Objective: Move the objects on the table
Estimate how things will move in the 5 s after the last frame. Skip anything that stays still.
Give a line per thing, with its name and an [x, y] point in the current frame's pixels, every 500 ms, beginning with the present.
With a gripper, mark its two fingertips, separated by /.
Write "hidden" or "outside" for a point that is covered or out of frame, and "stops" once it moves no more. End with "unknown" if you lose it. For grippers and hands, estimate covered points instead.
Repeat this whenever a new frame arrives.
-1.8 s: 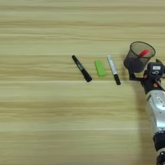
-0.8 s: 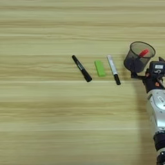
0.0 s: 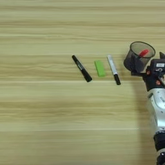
red-capped marker: [139, 58] [139, 58] [139, 58] [139, 58] [139, 58] [139, 58] [138, 57] [141, 54] [143, 51] [155, 43] [160, 33]
black robot gripper: [133, 55]/[160, 52] [130, 53]/[157, 52] [128, 51]/[155, 50] [128, 48]/[155, 48] [128, 48]/[154, 47] [129, 49]/[151, 48] [135, 47]/[149, 46] [139, 45]/[149, 44] [143, 43]/[150, 42] [155, 35]/[162, 35] [162, 24]/[164, 24]

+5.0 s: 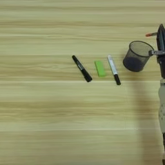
red-capped marker: [160, 33] [136, 46] [111, 59] [110, 61] [108, 63] [106, 65] [104, 67] [102, 69] stops
green eraser: [100, 68] [100, 68] [100, 68] [99, 68] [98, 69] [97, 69] [97, 69] [95, 69] stops
black robot gripper: [162, 24]/[164, 24] [135, 37]/[139, 37] [108, 51]/[113, 50] [108, 57]/[112, 55] [107, 62]/[111, 60] [106, 68]/[110, 66] [104, 70]/[108, 68] [101, 71]/[108, 68] [99, 67]/[115, 61] [105, 70]/[127, 65] [110, 72]/[136, 68]

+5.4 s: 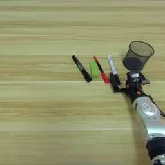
white marker with black cap: [114, 70] [114, 70] [114, 70] [114, 70] [115, 70] [117, 70] [115, 70] [114, 67] [119, 57] [126, 49] hidden
black robot gripper: [110, 72]/[136, 68] [108, 73]/[134, 68] [108, 73]/[131, 69] [111, 73]/[127, 70] [114, 72]/[123, 71] [116, 72]/[121, 71] [114, 72]/[119, 71] [113, 70]/[118, 68] [119, 61]/[124, 59] [125, 53]/[131, 51] outside

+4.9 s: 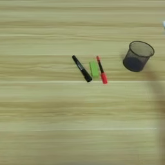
black mesh pen holder: [138, 56] [138, 56] [138, 56] [138, 56] [138, 56] [138, 56] [138, 56] [138, 56] [138, 56] [135, 55] [131, 54]
white marker with black cap: hidden hidden [158, 73] [153, 70] [152, 71] [151, 71] [150, 72] [150, 72] [150, 72] [150, 72] hidden
black robot gripper: outside outside [157, 75]/[162, 73] [154, 73]/[158, 71] [150, 72]/[158, 71] [146, 71]/[158, 70] [139, 68]/[157, 66] [131, 65]/[155, 60] [127, 61]/[150, 56] [124, 58]/[146, 52] [120, 57]/[141, 51]

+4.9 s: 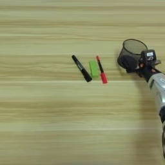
black mesh pen holder: [132, 54] [127, 54] [124, 54] [123, 58] [126, 63] [126, 65] [126, 67] stops
black robot gripper: [121, 57]/[143, 52] [116, 57]/[136, 50] [114, 57]/[132, 50] [114, 62]/[132, 54] [115, 68]/[134, 59] [114, 73]/[134, 65] [112, 77]/[133, 70] [110, 82]/[131, 75] [108, 87]/[130, 79] [99, 87]/[120, 78] [86, 83]/[106, 72]

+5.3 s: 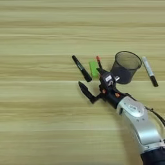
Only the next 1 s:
black robot gripper: [79, 81]/[97, 69] [75, 84]/[92, 71] [71, 87]/[88, 74]

